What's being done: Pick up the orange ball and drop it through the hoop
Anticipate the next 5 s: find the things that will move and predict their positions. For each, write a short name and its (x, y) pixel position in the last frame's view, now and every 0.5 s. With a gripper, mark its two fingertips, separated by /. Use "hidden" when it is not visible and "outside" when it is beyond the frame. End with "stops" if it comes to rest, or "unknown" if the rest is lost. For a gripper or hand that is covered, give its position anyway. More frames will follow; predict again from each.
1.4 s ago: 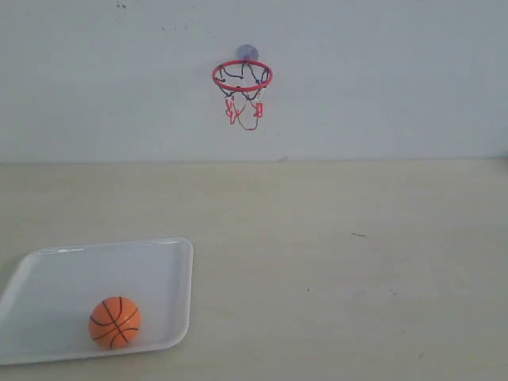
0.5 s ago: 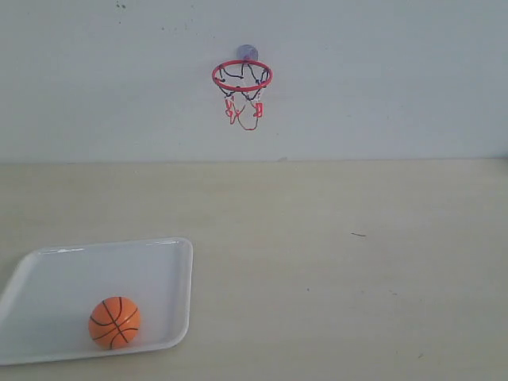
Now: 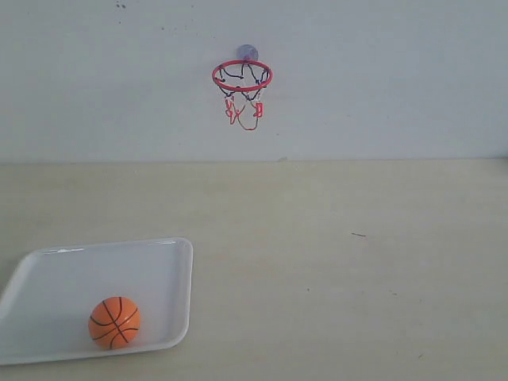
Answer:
orange toy basketball: (114, 323) (115, 323) (116, 323) (117, 322) (132, 264) (155, 131) (201, 53) (226, 44) (241, 52) (270, 154) (319, 246)
robot's left gripper: outside (44, 302)/(103, 299) (73, 312)/(130, 320) (98, 319)/(138, 326) (111, 281)/(148, 289) (140, 114)/(172, 118) (195, 51)/(221, 49) (216, 46)/(239, 40) (226, 41)/(248, 33) (219, 44)/(245, 33) (176, 68)/(177, 67)

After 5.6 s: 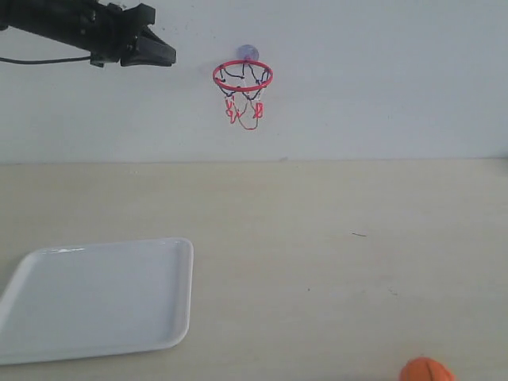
robot's left gripper: (175, 59)/(177, 58) (163, 61)/(165, 60) (125, 130)/(127, 129) (50, 212)/(52, 211) outside outside outside outside outside outside outside

